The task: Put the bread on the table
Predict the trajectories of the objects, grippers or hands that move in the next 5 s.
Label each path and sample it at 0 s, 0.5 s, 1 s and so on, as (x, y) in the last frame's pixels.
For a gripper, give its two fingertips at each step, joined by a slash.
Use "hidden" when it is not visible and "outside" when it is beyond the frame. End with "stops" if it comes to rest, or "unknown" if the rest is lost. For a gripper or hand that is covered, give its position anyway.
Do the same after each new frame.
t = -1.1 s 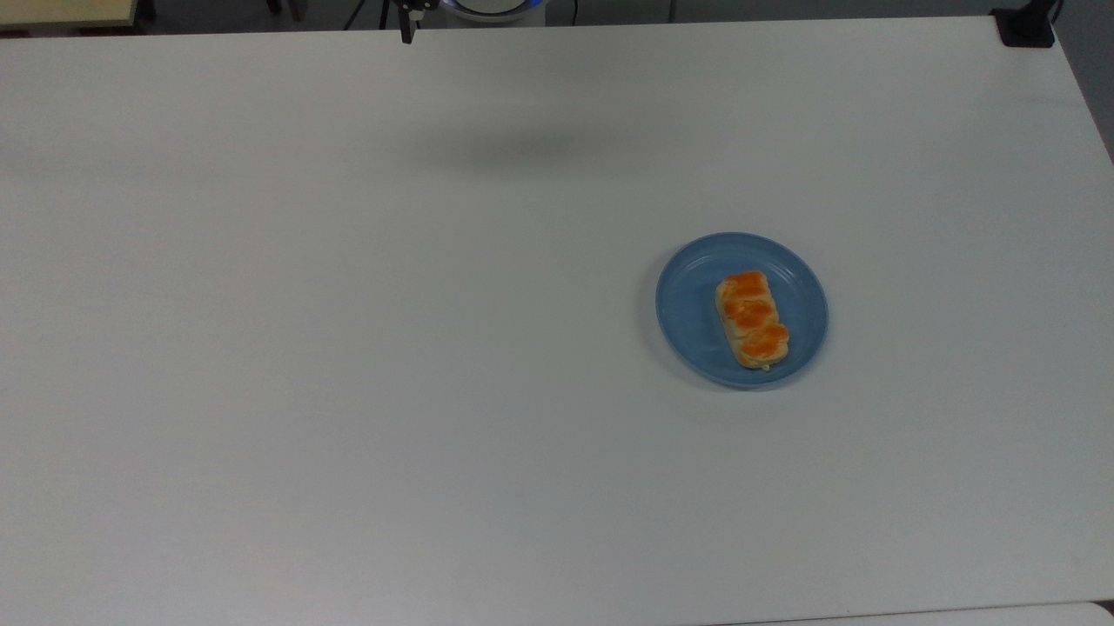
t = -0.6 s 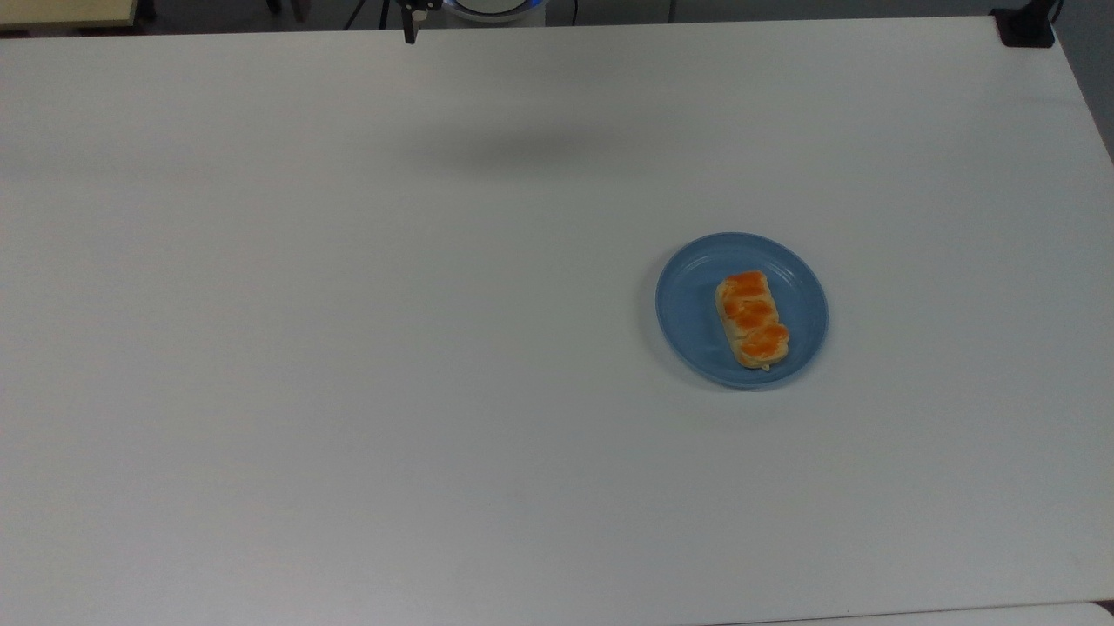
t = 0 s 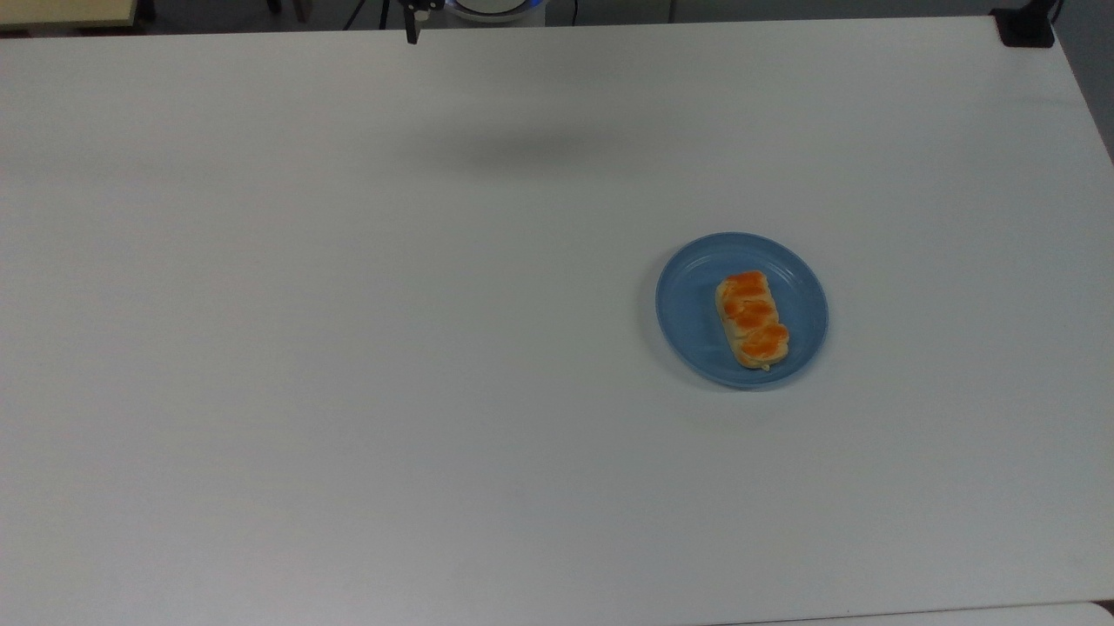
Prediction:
golden bread roll: (752, 320) (752, 320) (752, 320) (752, 320) (752, 320) (752, 320) (748, 325) (753, 323) (637, 331) (479, 333) (444, 322)
gripper: (309, 15)/(410, 36) (314, 18)/(414, 38) (416, 84)/(514, 91) (567, 162)/(658, 160) (678, 254)/(758, 253) (708, 296)/(783, 296) (722, 319)/(762, 319) (740, 318)/(770, 318) (615, 326)/(645, 327) (451, 320)/(483, 322) (403, 301)/(476, 308)

